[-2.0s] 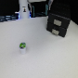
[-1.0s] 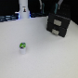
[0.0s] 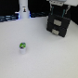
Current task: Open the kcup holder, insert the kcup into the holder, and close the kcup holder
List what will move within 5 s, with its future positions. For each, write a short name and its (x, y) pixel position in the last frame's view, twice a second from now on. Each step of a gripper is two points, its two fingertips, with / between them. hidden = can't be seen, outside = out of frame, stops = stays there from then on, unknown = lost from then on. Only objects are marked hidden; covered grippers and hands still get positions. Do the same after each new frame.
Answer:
black k-cup holder drawer with beige handle: (59, 21) (59, 21) (59, 21) (59, 21) (58, 22) (58, 22) (58, 24) (57, 25) (57, 26) (57, 28) (56, 29)
robot gripper with teal finger pads: (52, 15)/(63, 17) (54, 19)/(63, 22) (53, 22)/(63, 25) (53, 24)/(62, 27) (53, 25)/(61, 28) (52, 26)/(61, 29) (52, 29)/(60, 32) (51, 32)/(60, 35) (50, 33)/(59, 37) (49, 35)/(59, 40) (48, 38)/(58, 43)

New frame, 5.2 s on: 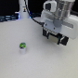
robot gripper with teal finger pads: (48, 39)/(58, 44) (47, 36)/(59, 43) (45, 33)/(56, 42) (42, 30)/(49, 43) (38, 31)/(42, 45) (33, 32)/(36, 46) (28, 35)/(29, 48) (23, 39)/(22, 51) (21, 42)/(20, 53) (20, 44)/(19, 53) (21, 45)/(20, 51)

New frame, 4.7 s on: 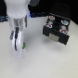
white k-cup with green lid: (23, 48) (23, 48) (28, 38) (36, 27) (45, 19) (52, 15) (55, 15) (56, 17) (56, 19) (56, 20) (56, 19)
robot gripper with teal finger pads: (20, 45)/(19, 53) (22, 45)/(21, 50) (27, 34)/(27, 41) (35, 24)/(37, 30) (42, 16)/(46, 21) (48, 13)/(54, 17) (52, 14)/(58, 17) (53, 16)/(59, 18) (53, 18)/(59, 21) (53, 19)/(59, 21) (53, 17)/(59, 20)

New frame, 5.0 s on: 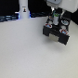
white k-cup with green lid: (56, 19) (57, 17) (56, 20) (57, 20) (59, 20) (57, 22) (57, 24) (56, 26) stops
robot gripper with teal finger pads: (53, 17)/(59, 20) (54, 16)/(61, 19) (54, 19)/(59, 22) (54, 19)/(61, 22) (55, 19)/(62, 22) (54, 21)/(61, 23) (54, 23)/(60, 25) (53, 22)/(61, 26) (53, 20)/(64, 23) (51, 19)/(63, 23) (48, 23)/(61, 28)

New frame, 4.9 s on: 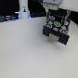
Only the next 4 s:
black k-cup holder drawer with beige handle: (56, 29) (56, 29) (56, 29) (57, 28) (57, 27) (57, 25) (58, 24) (58, 22) (59, 21)
robot gripper with teal finger pads: (48, 21)/(62, 26) (46, 30)/(59, 36) (45, 35)/(59, 40) (47, 36)/(59, 39) (49, 35)/(61, 37) (52, 34)/(62, 34) (55, 30)/(64, 30) (56, 27)/(64, 26) (57, 25)/(65, 24)

